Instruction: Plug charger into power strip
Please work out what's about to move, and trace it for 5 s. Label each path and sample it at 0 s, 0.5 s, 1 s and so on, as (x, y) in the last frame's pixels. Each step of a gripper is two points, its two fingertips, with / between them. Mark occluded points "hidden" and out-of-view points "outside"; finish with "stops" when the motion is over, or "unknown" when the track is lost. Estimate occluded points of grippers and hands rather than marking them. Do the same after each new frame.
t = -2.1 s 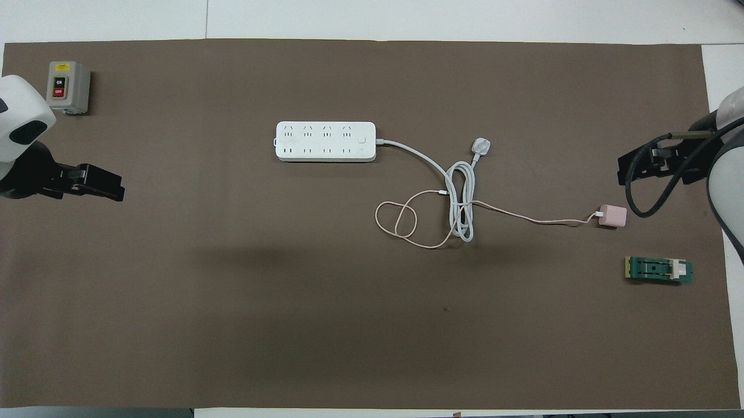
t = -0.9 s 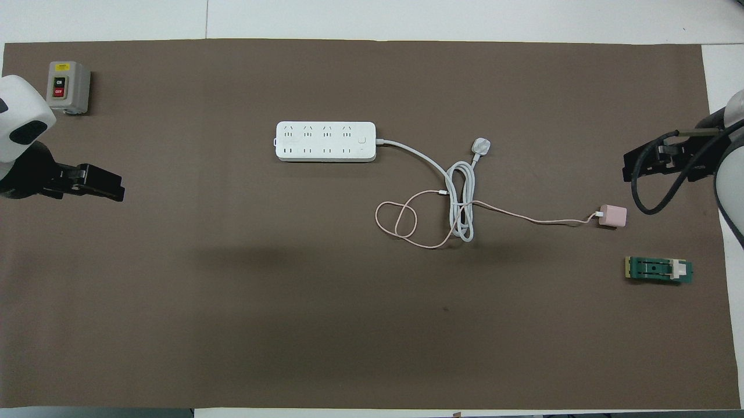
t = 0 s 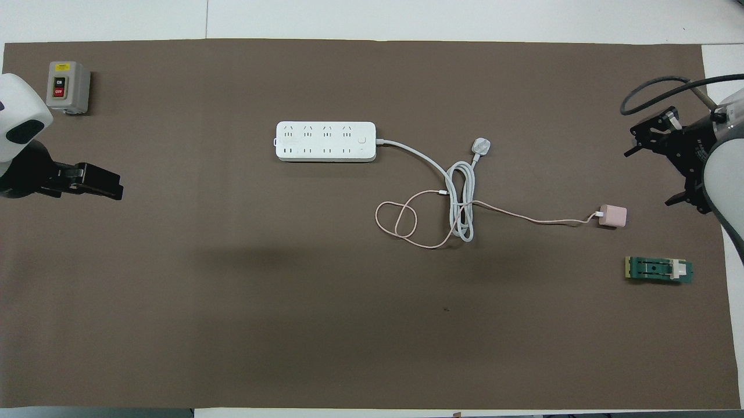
robot's left gripper: (116, 193)/(58, 191) (142, 182)/(90, 180) (199, 176)/(164, 184) (251, 165)/(230, 179) (293, 162)/(282, 178) (307, 161)/(303, 175) (312, 164)/(313, 179) (305, 178)/(315, 192) (310, 173)/(320, 185) (322, 171)/(327, 183) (322, 168)/(327, 180)
robot's right gripper: (671, 197)/(631, 154) (666, 217)/(646, 168) (641, 220)/(631, 173) (628, 221)/(620, 178) (620, 230)/(615, 189) (620, 234)/(617, 194) (621, 237)/(619, 198) (619, 237)/(617, 198) (616, 238)/(615, 199) (615, 240)/(613, 202) (612, 234)/(610, 207)

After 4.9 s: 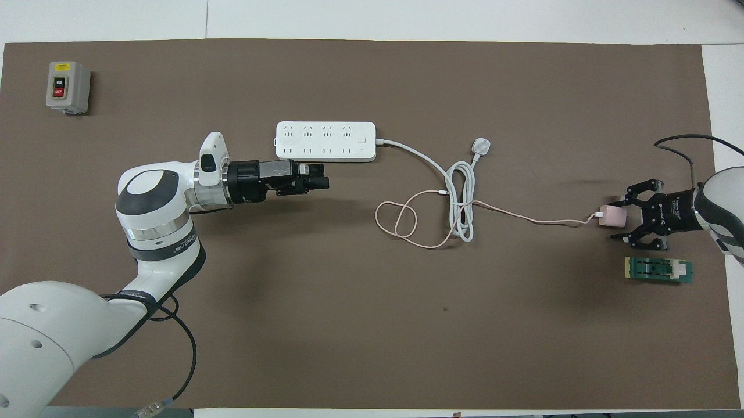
pink charger with cable: (613, 216) (607, 215) (584, 186) (539, 172) (477, 165) (393, 168) (369, 179) (348, 160) (344, 157) (342, 159) (337, 163)
robot's right gripper: (613, 237)/(611, 205) (607, 228)/(606, 208) (581, 199)/(580, 178) (538, 186)/(537, 163) (478, 180)/(477, 155) (391, 180)/(392, 155) (370, 191)/(369, 167) (350, 173)/(349, 150) (348, 168)/(345, 145) (345, 171)/(342, 148) (340, 175)/(337, 152)

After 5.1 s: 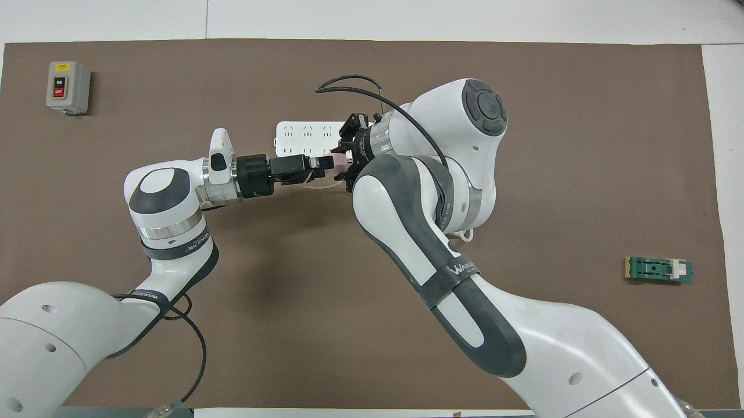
pink charger with cable: (336, 164) (331, 167) (331, 167) (332, 167) (332, 167) (332, 167) (322, 161) (299, 152) (230, 150) (187, 171) (172, 170)
robot's left gripper: (331, 160)/(331, 168) (331, 157)/(331, 164) (325, 155)/(325, 162) (323, 154)/(323, 160) (326, 156)/(326, 159) (326, 156)/(326, 158) (324, 152)/(324, 155) (293, 139)/(291, 144) (223, 138)/(216, 143) (186, 157)/(173, 162) (169, 158)/(156, 163)
robot's right gripper: (338, 176)/(335, 153) (334, 178)/(331, 155) (334, 178)/(331, 155) (334, 178)/(331, 155) (335, 178)/(332, 156) (338, 183)/(334, 148) (347, 182)/(342, 135) (381, 165)/(375, 117) (428, 149)/(413, 101) (496, 148)/(458, 120) (580, 155)/(528, 150)

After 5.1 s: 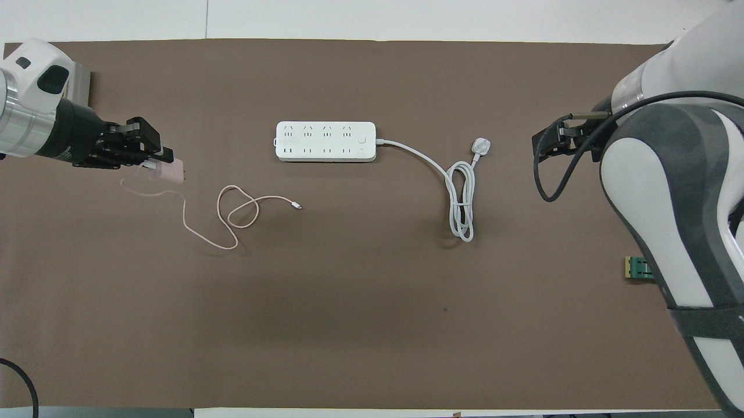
pink charger with cable: (170, 170) (157, 169) (165, 166) (159, 166) (158, 166) (167, 166) (197, 153) (246, 130) (272, 128) (277, 137) (280, 141)
robot's left gripper: (168, 156)/(155, 162) (157, 154)/(142, 159) (165, 151)/(149, 159) (160, 151)/(144, 159) (158, 152)/(142, 160) (160, 152)/(147, 165) (189, 140)/(182, 156) (244, 118)/(241, 132) (265, 121)/(263, 135) (268, 129)/(266, 142) (271, 132)/(269, 146)
robot's right gripper: (590, 155)/(537, 155) (629, 179)/(571, 187) (640, 182)/(581, 192) (651, 186)/(591, 195) (659, 184)/(599, 192) (666, 184)/(606, 190) (682, 184)/(621, 187) (706, 186)/(645, 186) stops

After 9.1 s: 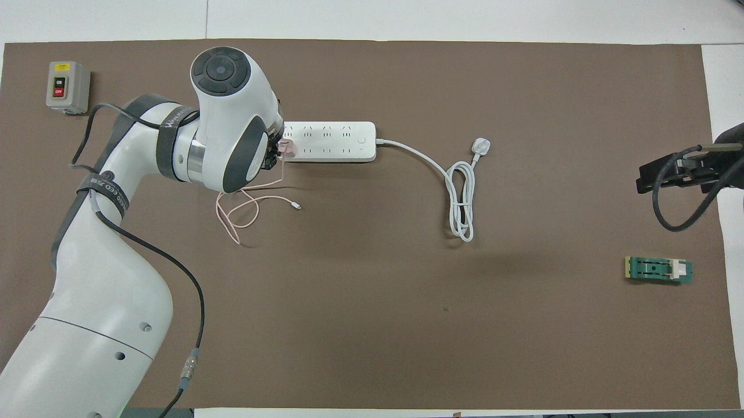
robot's left gripper: (278, 139)/(276, 152) (278, 139)/(276, 152) (278, 139)/(276, 152) (278, 139)/(276, 152) (278, 140)/(276, 153) (278, 128)/(274, 163) (278, 124)/(274, 165) (264, 116)/(258, 157) (196, 101)/(186, 150) (152, 111)/(122, 156) (70, 154)/(15, 188)

